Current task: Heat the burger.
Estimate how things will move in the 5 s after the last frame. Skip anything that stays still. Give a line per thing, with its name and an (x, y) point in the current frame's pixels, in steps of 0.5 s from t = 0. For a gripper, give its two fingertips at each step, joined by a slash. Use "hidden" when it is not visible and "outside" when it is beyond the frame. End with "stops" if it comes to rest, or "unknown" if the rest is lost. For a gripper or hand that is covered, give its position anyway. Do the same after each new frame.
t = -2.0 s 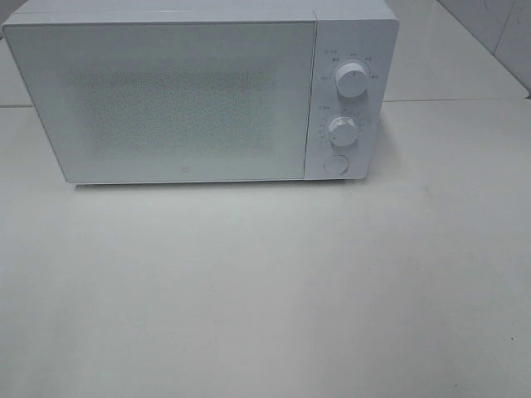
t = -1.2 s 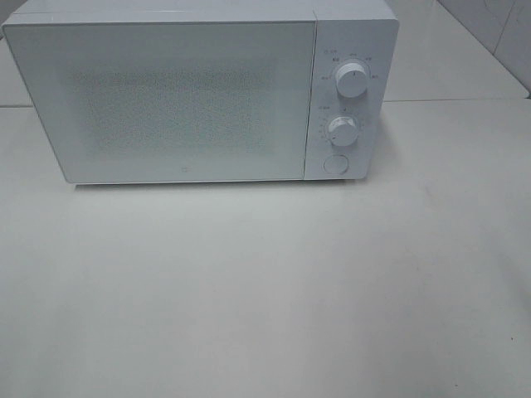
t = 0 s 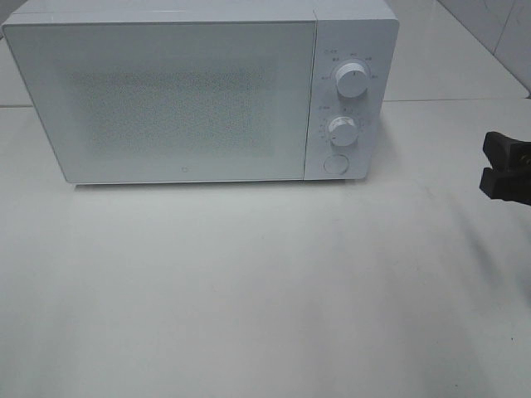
right gripper: (489, 136)/(495, 138) (436, 173)/(443, 175) (389, 182)/(395, 183) (375, 182)/(381, 185) (383, 183)/(386, 188) (377, 183)/(378, 188) (354, 174)/(355, 180) (343, 161)/(344, 166) (338, 154)/(339, 159) (335, 155)/(336, 161) (330, 157)/(331, 163)

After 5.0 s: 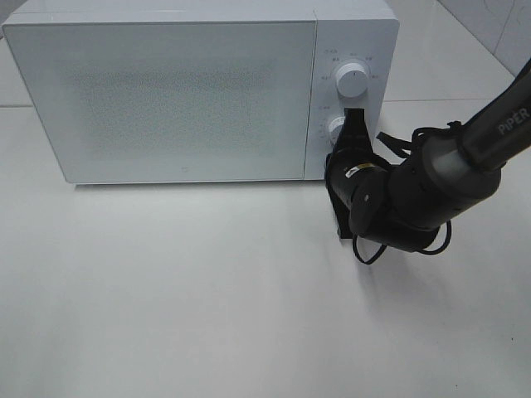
white microwave door: (169, 103) (169, 103) (163, 120) (141, 146) (95, 182) (56, 201) stops
right gripper: (330, 157)/(331, 163) (329, 158)/(330, 164) (330, 159)/(331, 165) (330, 159)/(331, 165) (329, 158)/(330, 163) (327, 156)/(328, 162) (323, 183)/(325, 189) (311, 192)/(313, 197) (303, 203)/(309, 213) (312, 162)/(313, 193) (303, 107)/(307, 190)

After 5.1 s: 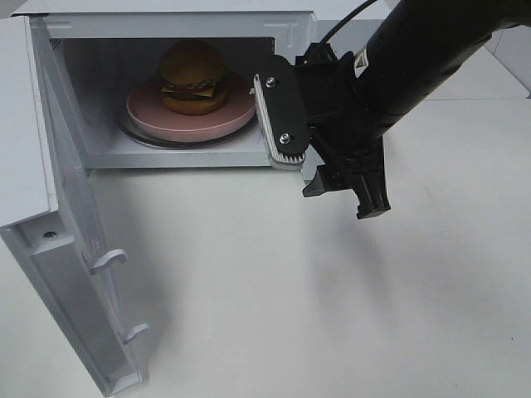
pink plate: (192, 107) (192, 107) (192, 107) (192, 107) (192, 107) (192, 107) (193, 107) (196, 108) (205, 109) (203, 116) (201, 124)
burger: (193, 77) (193, 77) (193, 77) (193, 77) (193, 77) (193, 77) (194, 77) (197, 77) (210, 78) (210, 83) (207, 90)
right gripper: (300, 95)/(305, 191) (274, 75)/(296, 180) (246, 79)/(266, 178) (222, 76)/(239, 163) (210, 77)/(225, 154) (207, 85)/(219, 155) (212, 98)/(224, 156) (216, 120)/(221, 147) (217, 129)/(218, 138) (210, 137)/(212, 147) (215, 148)/(217, 158)

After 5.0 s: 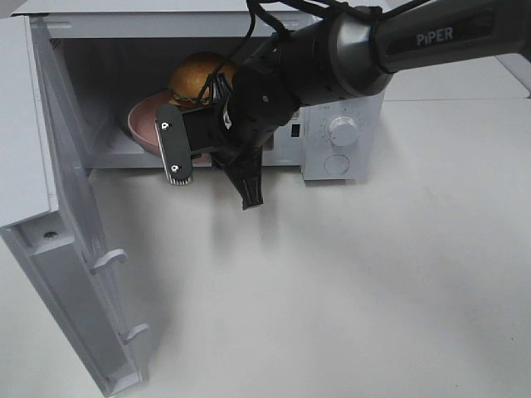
pink plate: (201, 124) (200, 131) (204, 135) (221, 139) (248, 147) (281, 155) (345, 172) (396, 177) hidden hidden hidden
burger: (207, 90) (206, 97) (209, 98) (227, 99) (256, 104) (292, 109) (357, 122) (410, 125) hidden hidden hidden
right gripper: (215, 148)/(217, 158) (222, 158)/(224, 167) (234, 163)/(235, 173) (256, 168)/(258, 180) (289, 178)/(291, 190) (329, 192)/(331, 205) (394, 216)/(396, 232) (443, 227)/(446, 245) outside outside outside

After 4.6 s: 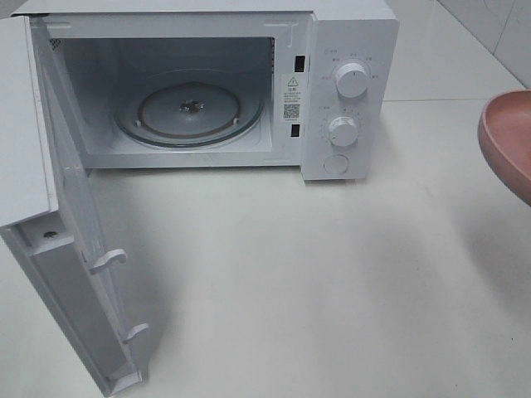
right gripper: outside outside outside (526, 278)/(527, 292) (517, 291)/(518, 306) (506, 304)/(507, 324) (501, 303)/(503, 336) (506, 267)/(499, 323) (520, 255)/(514, 317) (528, 247)/(523, 313) outside

